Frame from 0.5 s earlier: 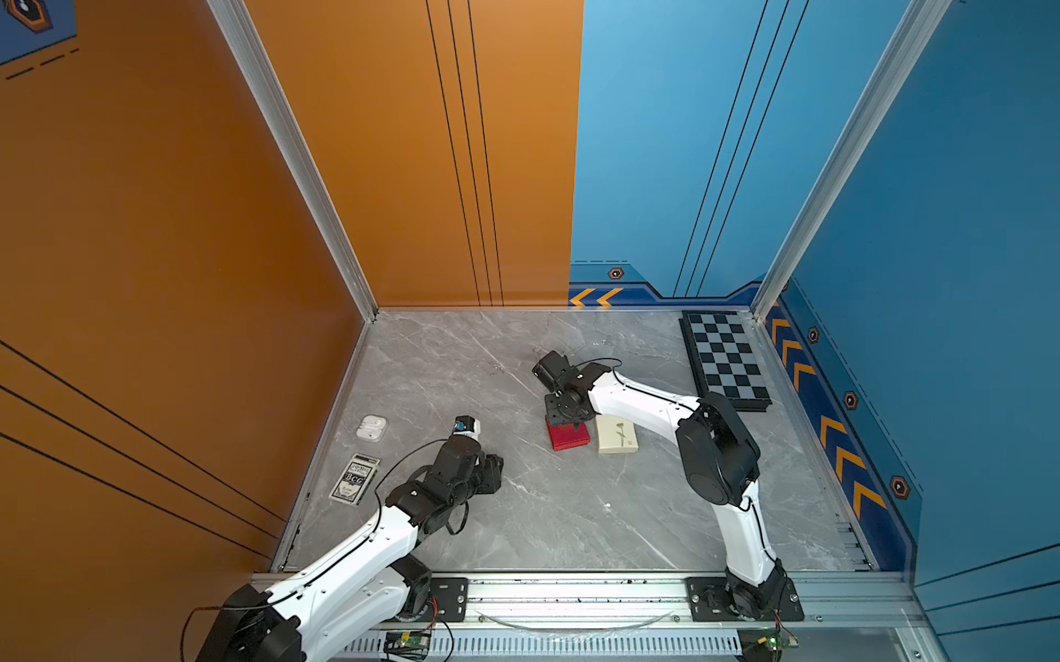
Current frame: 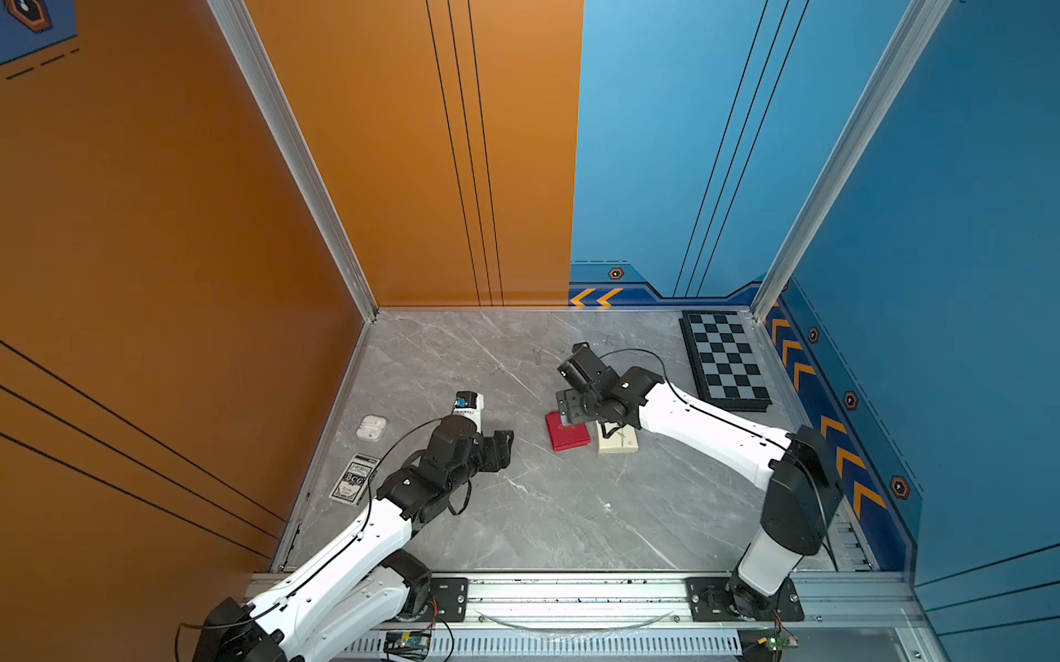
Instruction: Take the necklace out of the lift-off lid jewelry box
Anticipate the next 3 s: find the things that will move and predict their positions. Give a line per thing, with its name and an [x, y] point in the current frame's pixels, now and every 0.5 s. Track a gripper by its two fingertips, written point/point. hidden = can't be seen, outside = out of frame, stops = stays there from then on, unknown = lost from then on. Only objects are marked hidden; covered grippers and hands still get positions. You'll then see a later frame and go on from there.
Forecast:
robot's left gripper: [483, 433]/[512, 434] [475, 370]/[518, 374] [424, 397]/[468, 399] [405, 412]/[446, 408] [420, 397]/[459, 398] stops
robot's right gripper: [564, 406]/[600, 398] [645, 391]/[691, 391] [703, 400]/[751, 411] [707, 406]/[750, 417] [688, 407]/[726, 412] [680, 398]/[718, 400] [680, 397]/[718, 398]

